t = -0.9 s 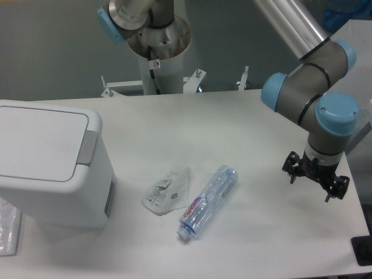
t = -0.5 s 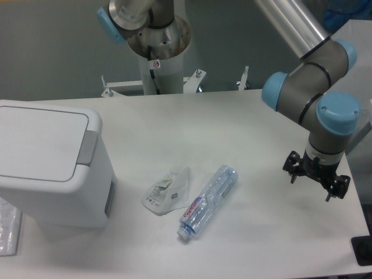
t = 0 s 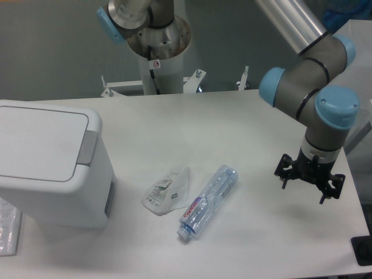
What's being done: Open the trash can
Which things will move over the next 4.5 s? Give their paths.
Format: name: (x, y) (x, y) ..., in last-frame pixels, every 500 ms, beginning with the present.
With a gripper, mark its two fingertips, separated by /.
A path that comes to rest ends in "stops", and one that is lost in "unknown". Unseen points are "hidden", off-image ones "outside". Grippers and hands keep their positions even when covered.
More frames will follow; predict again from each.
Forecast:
gripper: (324, 200)/(289, 185) (296, 210)/(257, 203) (238, 184)/(193, 176) (158, 163)/(111, 149) (136, 150)/(93, 136) (132, 158)/(90, 144) stops

